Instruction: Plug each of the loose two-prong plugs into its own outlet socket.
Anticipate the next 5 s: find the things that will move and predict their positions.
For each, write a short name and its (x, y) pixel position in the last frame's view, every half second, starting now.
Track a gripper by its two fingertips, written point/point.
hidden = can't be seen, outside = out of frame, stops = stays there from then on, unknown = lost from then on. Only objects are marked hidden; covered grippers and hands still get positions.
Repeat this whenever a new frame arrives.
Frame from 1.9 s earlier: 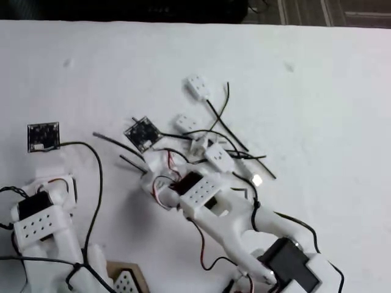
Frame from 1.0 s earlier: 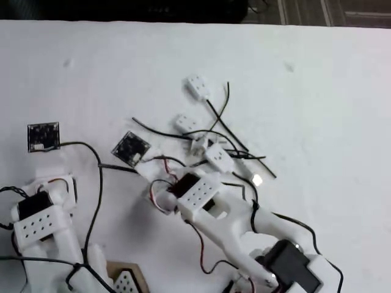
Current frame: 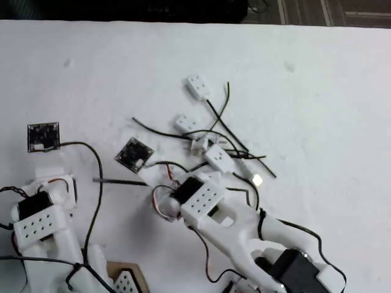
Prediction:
white two-prong plug with black cord: (159, 186) (163, 189) (163, 190) (163, 191) (162, 191) (162, 191) (164, 192) (165, 197) (154, 188) (134, 150) (143, 109)
white outlet socket with black cord: hidden hidden (169, 187) (169, 187) (169, 187) (169, 187) (170, 188) (170, 188) (156, 174) (127, 138) (138, 99)
white two-prong plug with black cord: (201, 144) (201, 144) (201, 144) (201, 144) (201, 144) (201, 144) (201, 144) (201, 144) (190, 133) (164, 109) (164, 102)
left gripper: (54, 183)/(66, 183) (54, 184)/(66, 184) (57, 182)/(69, 182) (42, 169)/(56, 169) (64, 158)/(81, 162) (111, 164)/(131, 174) (147, 173)/(167, 187) (157, 179)/(173, 191) (148, 167)/(162, 177) (119, 130)/(134, 139) (130, 93)/(145, 102)
right gripper: (157, 191)/(165, 181) (160, 195)/(168, 183) (161, 201)/(175, 185) (197, 178)/(213, 170) (228, 157)/(243, 155) (253, 148)/(267, 147) (268, 143)/(281, 143) (268, 143)/(281, 143) (266, 143)/(279, 144) (263, 144)/(276, 145) (263, 144)/(276, 145)

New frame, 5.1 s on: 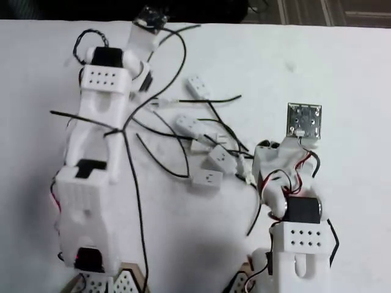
white two-prong plug with black cord: (145, 104) (153, 90) (147, 94) (147, 95) (146, 95) (145, 95) (146, 95) (146, 95) (146, 95) (146, 97) (146, 98)
white outlet socket with black cord: (141, 93) (144, 82) (145, 85) stops
white two-prong plug with black cord: (164, 103) (164, 103) (162, 102) (162, 102) (162, 102) (162, 102) (162, 102) (162, 102) (162, 102) (162, 107) (161, 113)
left gripper: (133, 87)/(147, 96) (136, 79)/(153, 84) (131, 78)/(153, 81) (101, 82)/(123, 85) (78, 99)/(101, 101) (54, 116)/(79, 117) (63, 137)/(86, 139) (73, 158)/(92, 160) (82, 179)/(98, 182) stops
right gripper: (263, 144)/(276, 145) (263, 144)/(276, 145) (258, 143)/(271, 144) (257, 142)/(269, 143) (224, 122)/(237, 120) (191, 101)/(204, 98) (188, 103)/(202, 100) (185, 104)/(199, 103) (182, 105)/(197, 105) stops

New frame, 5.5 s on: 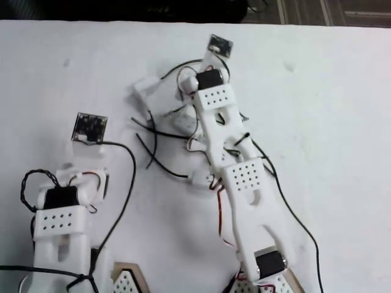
white two-prong plug with black cord: (160, 118) (171, 118) (181, 118) (190, 123) (199, 130) (207, 138) (213, 145) (218, 151) (220, 155) (223, 158) (226, 163)
right gripper: (186, 106)/(193, 106) (187, 100)/(194, 99) (188, 94)/(195, 93) (192, 100)/(198, 99) (197, 115)/(204, 113) (203, 129)/(210, 127) (215, 152)/(222, 149) (221, 162)/(229, 159) (223, 165)/(233, 161) (224, 167)/(235, 163) (224, 169)/(236, 165)

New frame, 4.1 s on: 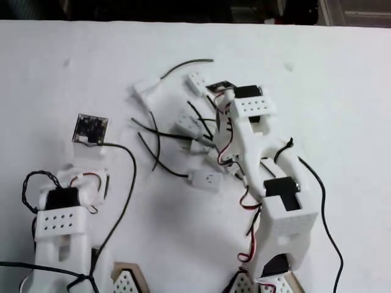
white two-prong plug with black cord: (220, 155) (223, 159) (227, 164) (234, 175) (243, 189) stops
right gripper: (224, 165)/(233, 161) (224, 167)/(235, 163) (225, 170)/(236, 166) (229, 175)/(241, 171) (236, 182)/(248, 178) (238, 182)/(251, 178) (239, 176)/(254, 173) (241, 166)/(256, 164) (243, 168)/(257, 166) stops

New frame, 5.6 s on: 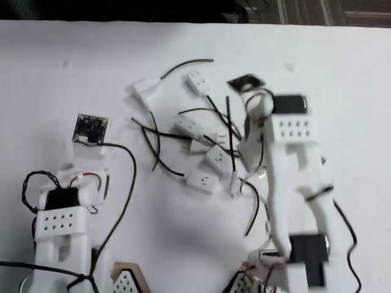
white two-prong plug with black cord: (235, 185) (214, 182) hidden hidden hidden hidden hidden hidden hidden (228, 176) hidden
white two-prong plug with black cord: (257, 164) (218, 206) (213, 209) (213, 202) (213, 194) (208, 181) (201, 176) (192, 185) (182, 194) (175, 199) (214, 168)
left gripper: (82, 181)/(98, 183) (82, 181)/(98, 183) (82, 181)/(98, 183) (81, 177)/(97, 180) (80, 172)/(96, 174) (86, 159)/(100, 162) (99, 156)/(111, 158) (124, 166)/(133, 170) (150, 177)/(155, 181) (165, 184)/(168, 188) (123, 154)/(128, 156)
right gripper: (252, 170)/(263, 165) (215, 212)/(225, 205) (209, 214)/(219, 206) (210, 207)/(219, 199) (209, 198)/(219, 190) (201, 182)/(213, 176) (192, 175)/(206, 171) (183, 184)/(196, 179) (173, 192)/(186, 187) (167, 197)/(179, 192) (203, 163)/(214, 159)

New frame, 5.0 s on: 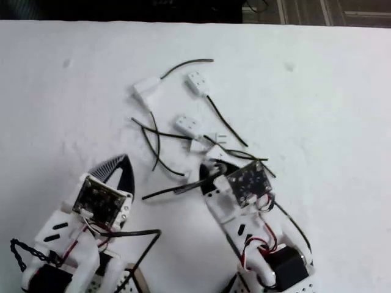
white two-prong plug with black cord: (214, 168) (243, 148) (246, 147) (250, 145) stops
white outlet socket with black cord: (188, 126) (188, 126) (188, 126) (188, 126) (188, 126) (193, 127) (192, 128) (176, 119) hidden hidden hidden
left gripper: (123, 154)/(128, 156) (136, 128)/(147, 136) (158, 121)/(162, 134) (180, 115)/(178, 132) (188, 117)/(187, 136) (192, 120)/(190, 136) (189, 121)/(187, 136) (172, 112)/(172, 127) (140, 138)/(145, 151) (113, 150)/(121, 163) (110, 160)/(120, 172)
right gripper: (203, 163)/(214, 159) (233, 143)/(245, 140) (237, 141)/(249, 139) (241, 139)/(254, 137) stops

